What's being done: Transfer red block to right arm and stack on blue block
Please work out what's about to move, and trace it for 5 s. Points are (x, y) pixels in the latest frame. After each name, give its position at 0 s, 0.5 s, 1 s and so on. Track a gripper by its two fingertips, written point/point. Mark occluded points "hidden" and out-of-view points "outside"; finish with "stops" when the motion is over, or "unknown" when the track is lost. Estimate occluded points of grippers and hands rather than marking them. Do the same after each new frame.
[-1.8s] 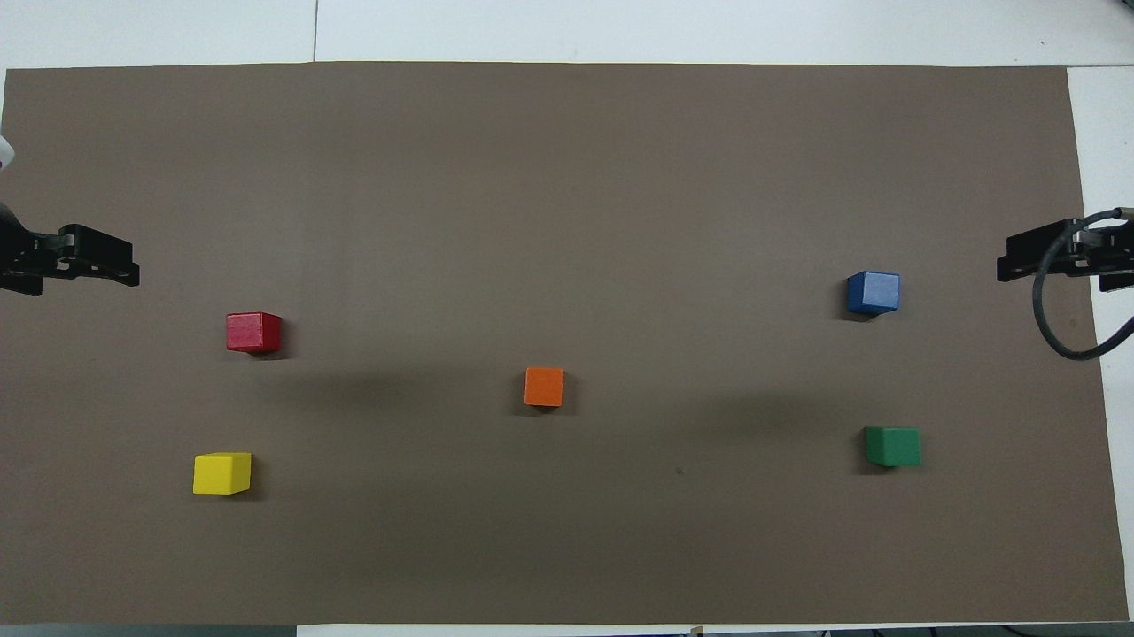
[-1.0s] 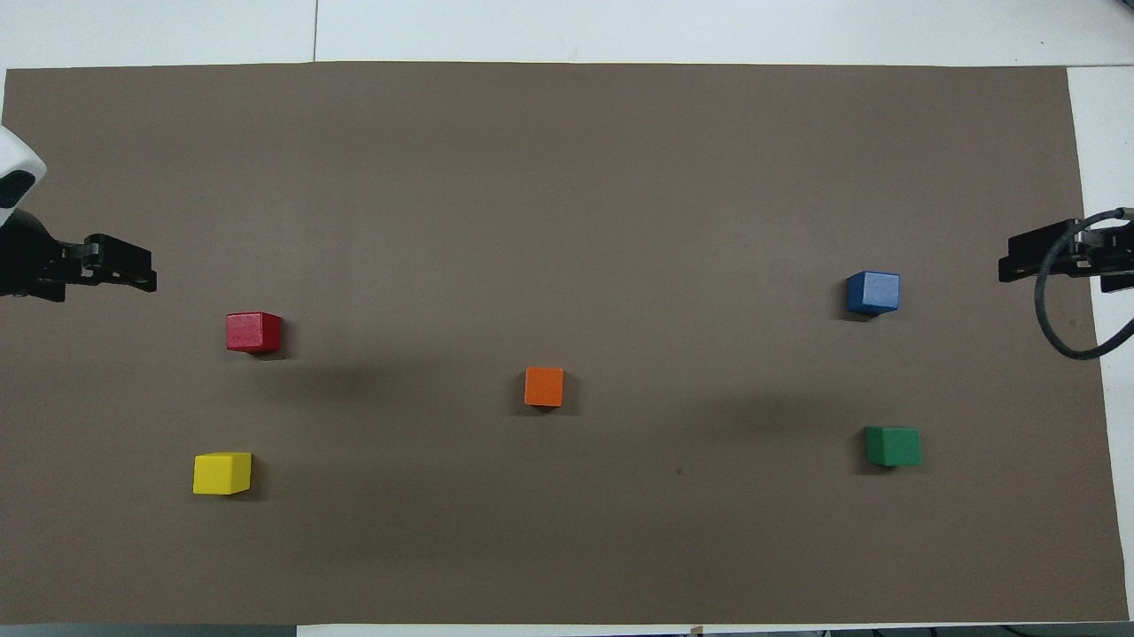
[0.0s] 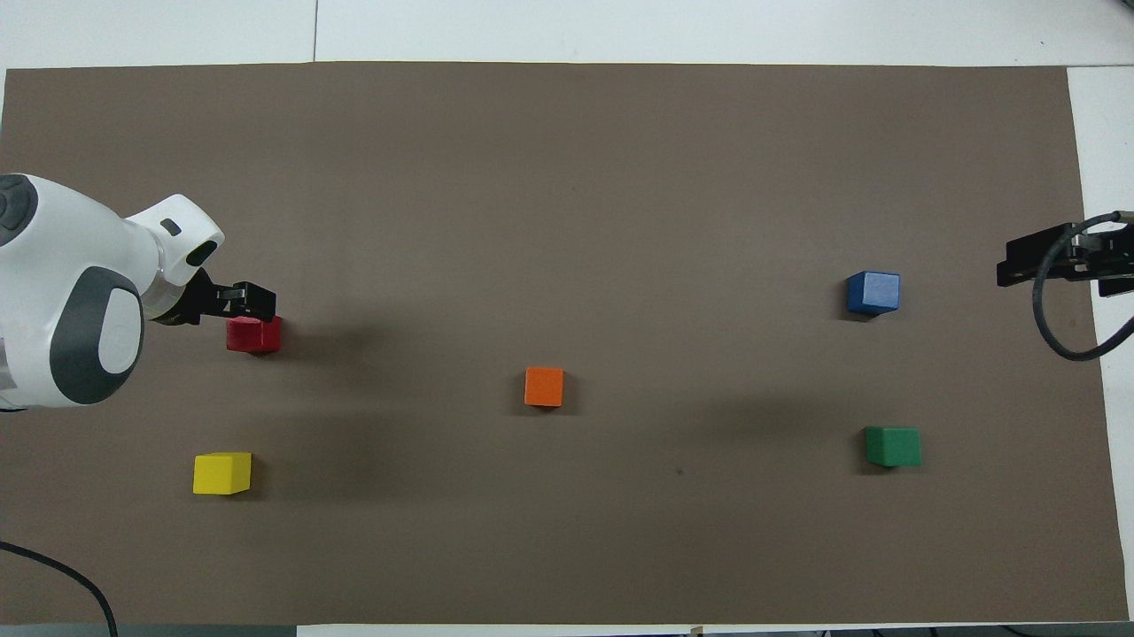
red block: (253, 333) (253, 333) (253, 333) (249, 333) (256, 311) (343, 296) (431, 289) (495, 295) (566, 317) (622, 324) (658, 320)
robot's left gripper: (265, 312)/(198, 315) (280, 330)/(216, 331) (285, 338)/(223, 340) (272, 338)/(236, 340) (274, 301)/(239, 319) (379, 273)/(357, 312) (452, 248)/(447, 296) (513, 266)/(519, 317) (583, 282)/(595, 334) (626, 292)/(640, 344) (677, 281)/(695, 333)
robot's right gripper: (1103, 285)/(1007, 274) (1103, 285)/(1007, 275) (1102, 285)/(1005, 275) (1102, 285)/(1005, 275) (1085, 281)/(992, 272) (960, 270)/(913, 261) (855, 282)/(855, 268) (798, 296)/(837, 275) (776, 298)/(837, 273) (732, 297)/(795, 275) (689, 301)/(750, 282)

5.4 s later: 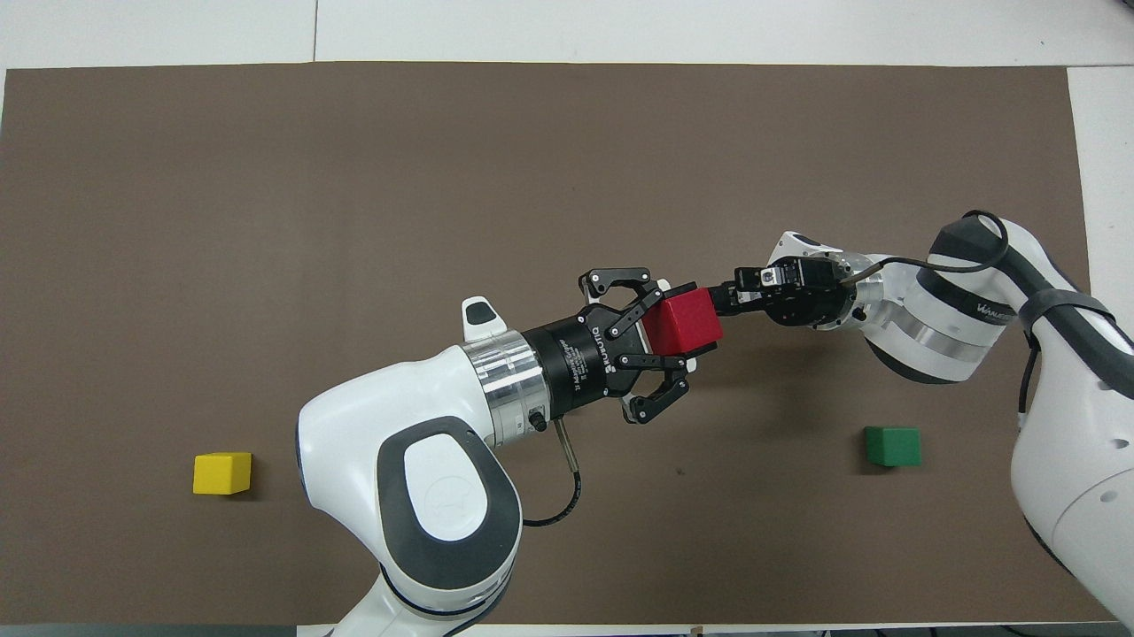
red block: (680, 322) (673, 315) (672, 300) (670, 289) (668, 282) (666, 280) (661, 276) (657, 274) (664, 253) (723, 222) (845, 211)
robot's left gripper: (692, 286)/(710, 337) (685, 279)/(704, 329) (678, 263)/(697, 311) (676, 257)/(695, 304) (676, 247)/(695, 294) (674, 245)/(694, 292) (657, 234)/(690, 312) (609, 225)/(645, 301) (508, 213)/(549, 287) (444, 190)/(476, 267) (402, 204)/(404, 283)
robot's right gripper: (675, 297)/(734, 277) (665, 292)/(720, 271) (646, 291)/(698, 270) (646, 288)/(694, 267) (646, 282)/(676, 269) (645, 280)/(673, 267) (642, 276)/(668, 263) (639, 274)/(664, 261) (642, 250)/(664, 237) (695, 221)/(705, 200) (850, 213)/(839, 196)

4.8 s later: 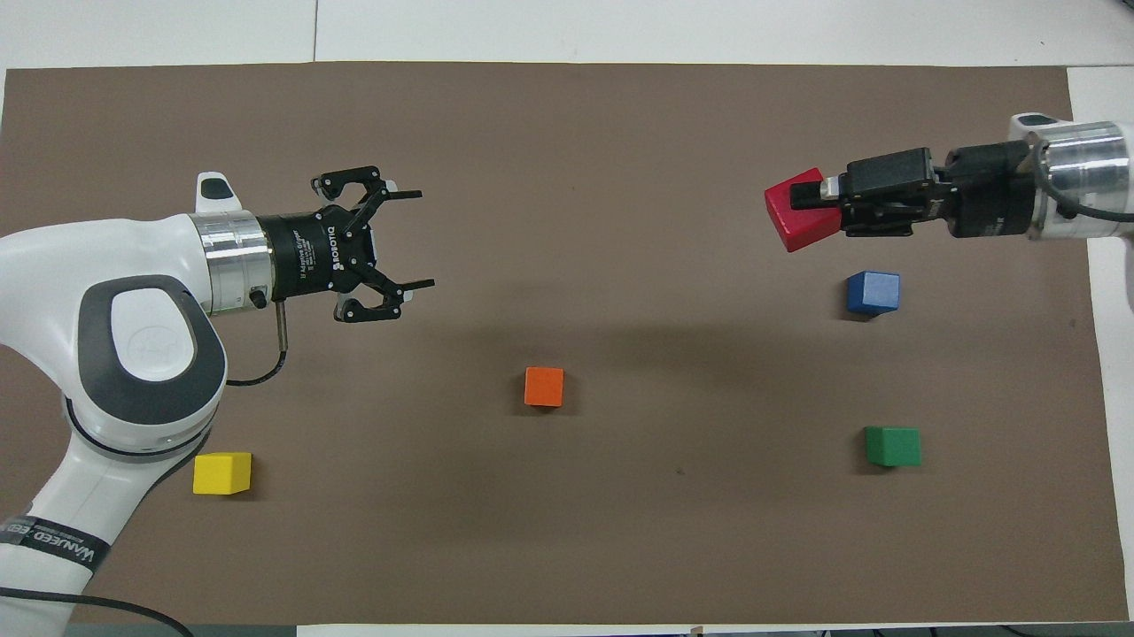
red block: (803, 211) (932, 212) (952, 211) (918, 244) (891, 284) stops
robot's left gripper: (416, 194)/(428, 274) (388, 261)/(352, 320) (325, 300)/(261, 326) (211, 311)/(137, 323) (142, 315)/(52, 327) (150, 326)/(57, 345) (135, 325)/(40, 346) (135, 320)/(41, 341) (145, 317)/(51, 336) (155, 290)/(62, 308) (164, 290)/(71, 305)
robot's right gripper: (791, 217)/(788, 197) (953, 211)/(921, 203) (979, 208)/(934, 203) (936, 238)/(895, 234) (904, 285)/(866, 279) (912, 286)/(874, 279) stops

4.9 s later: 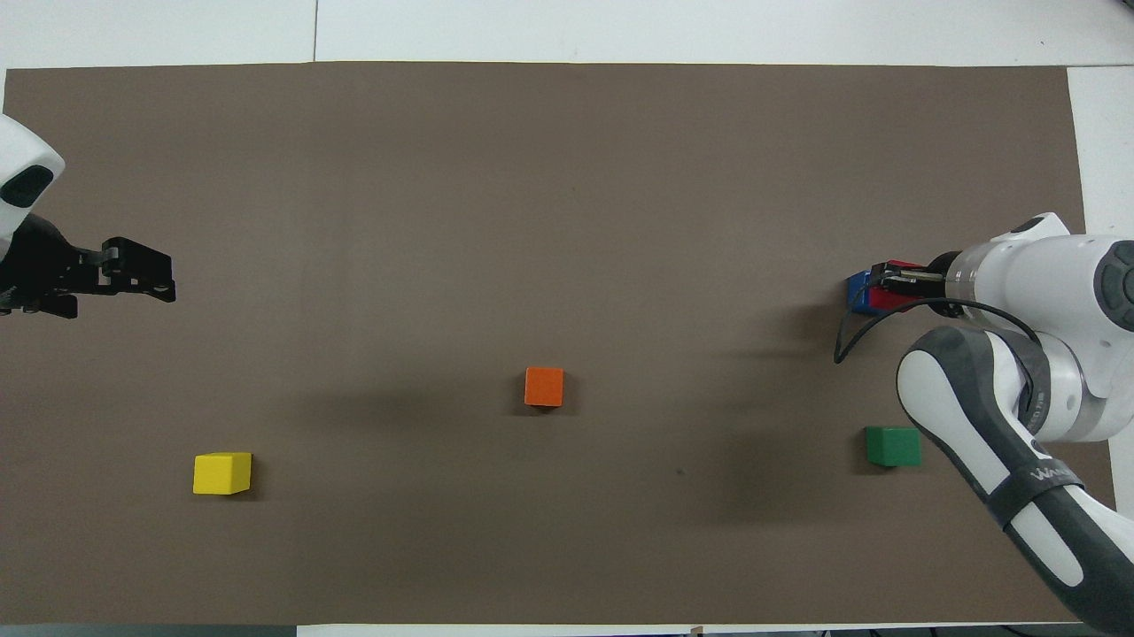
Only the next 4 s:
robot's right gripper: (914, 286)/(877, 279) (915, 285)/(877, 278) (922, 289)/(868, 279) (936, 289)/(871, 277) (992, 273)/(914, 261) (1039, 300)/(952, 291) (1064, 291)/(972, 285) (1070, 286)/(978, 280) (1081, 282)/(987, 279)

